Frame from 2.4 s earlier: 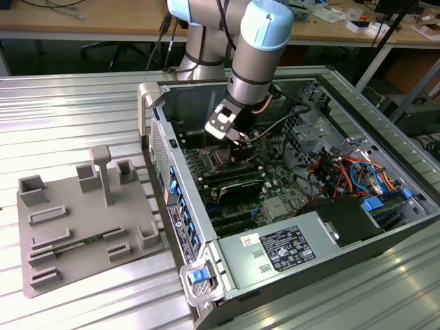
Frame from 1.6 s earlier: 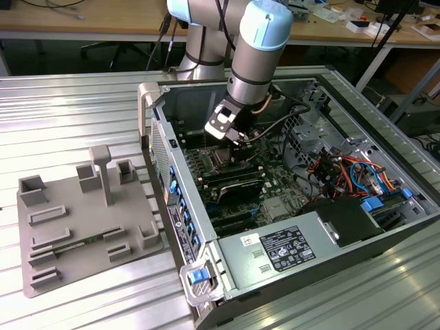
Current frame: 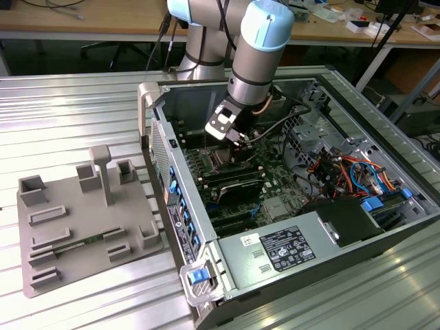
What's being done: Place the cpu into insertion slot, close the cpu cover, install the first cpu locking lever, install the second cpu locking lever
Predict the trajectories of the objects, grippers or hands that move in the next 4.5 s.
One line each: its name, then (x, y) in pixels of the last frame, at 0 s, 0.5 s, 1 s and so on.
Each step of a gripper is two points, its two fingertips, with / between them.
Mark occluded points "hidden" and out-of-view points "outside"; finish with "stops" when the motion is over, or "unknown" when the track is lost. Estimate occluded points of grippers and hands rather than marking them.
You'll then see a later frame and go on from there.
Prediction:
gripper: (233, 161)/(225, 147) (234, 162)/(225, 146) (234, 162)/(225, 146) (234, 162)/(225, 146) (235, 159)/(226, 143) (236, 157)/(227, 141) (233, 152)/(229, 145) (231, 148)/(230, 148) stops

